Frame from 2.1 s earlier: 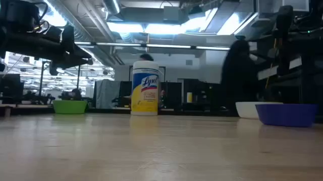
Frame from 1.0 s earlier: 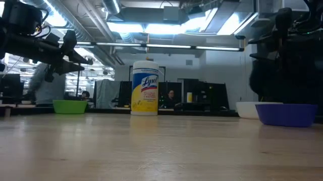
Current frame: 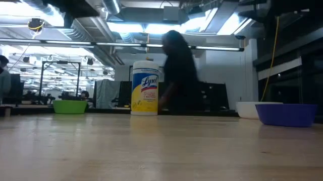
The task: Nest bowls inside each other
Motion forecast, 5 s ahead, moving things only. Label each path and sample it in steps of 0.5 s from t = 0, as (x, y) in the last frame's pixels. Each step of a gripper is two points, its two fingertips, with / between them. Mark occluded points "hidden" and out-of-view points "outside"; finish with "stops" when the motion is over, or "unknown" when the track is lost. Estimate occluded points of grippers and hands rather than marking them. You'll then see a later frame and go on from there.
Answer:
robot's left gripper: (100, 19)/(100, 19) (70, 58)/(70, 58) (70, 72)/(70, 72) (66, 86)/(66, 85) (69, 96)/(69, 95) (69, 106)/(70, 105) (71, 107)/(71, 107) (113, 34)/(113, 34) outside outside outside
robot's right gripper: (237, 6)/(237, 15) outside/(212, 2) outside outside outside outside outside outside outside outside outside

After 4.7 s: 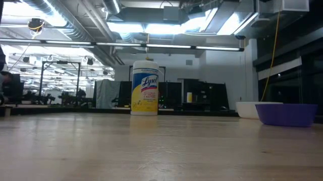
green bowl: hidden hidden hidden hidden hidden hidden hidden (193, 55) (219, 73) (245, 89) (256, 95)
robot's left gripper: outside outside outside outside outside outside outside outside (152, 33)/(152, 29) (147, 37)/(147, 34) (145, 29)/(145, 26)
robot's right gripper: outside outside outside outside outside outside outside (173, 14)/(173, 15) (218, 71)/(218, 71) (243, 92)/(243, 92) (251, 95)/(251, 95)

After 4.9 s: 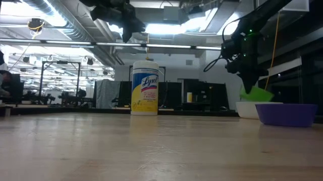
robot's left gripper: (145, 30)/(145, 26) (147, 27)/(147, 24) (147, 27)/(147, 24) (151, 6)/(151, 3) (103, 3)/outside (22, 16)/(20, 6) outside outside outside outside outside
robot's right gripper: (250, 94)/(250, 94) (255, 95)/(255, 95) (253, 95)/(260, 95) (192, 46)/(194, 57) outside outside outside outside outside outside outside

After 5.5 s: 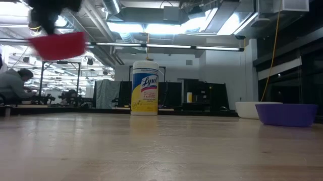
red bowl: (59, 46) (128, 15) (148, 9) (155, 7) (163, 8) (175, 32) (217, 66) (238, 74) (241, 76) (237, 81) (232, 86)
robot's left gripper: (54, 44)/(54, 44) (119, 10)/(119, 10) (139, 4)/(139, 4) outside outside outside outside outside outside outside (140, 1)/(143, 2)
robot's right gripper: outside outside outside/(167, 1) (167, 1)/(171, 9) (173, 14)/(174, 14) (186, 39)/(186, 39) (231, 68)/(231, 68) (253, 73)/(253, 73) (254, 73)/(254, 73) (253, 71)/(254, 71) (243, 92)/(243, 92)

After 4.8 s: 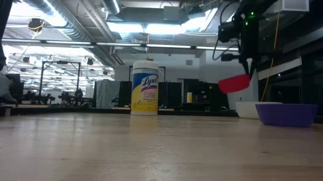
red bowl: (234, 83) (229, 89) (251, 87) (253, 95) (255, 103) hidden hidden hidden hidden hidden hidden
robot's left gripper: outside (133, 7)/(136, 7) (137, 17)/(140, 17) (142, 23)/(144, 23) (142, 24)/(145, 24) (143, 23)/(146, 23) (164, 0)/outside outside outside outside outside
robot's right gripper: (251, 81)/(251, 81) (243, 91)/(243, 91) (265, 87)/(265, 87) (272, 102)/(272, 102) (264, 95)/(269, 97) (240, 77)/(251, 85) (189, 7)/(192, 21) outside outside outside outside

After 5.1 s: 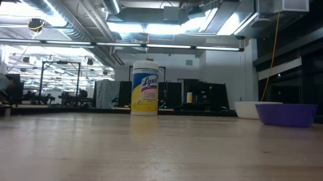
teal bowl: hidden hidden hidden hidden (287, 51) (203, 44) (232, 69) (248, 80) (251, 84) (252, 86) (252, 88)
robot's left gripper: outside outside outside outside outside outside outside (161, 11)/(164, 8) (166, 18)/(167, 15) (163, 21)/(164, 18) (165, 29)/(166, 26)
robot's right gripper: outside outside outside outside (280, 57)/(281, 57) (218, 47)/(218, 47) (246, 66)/(246, 66) (264, 74)/(264, 74) (267, 80)/(267, 80) (269, 80)/(269, 80) (270, 87)/(270, 87)

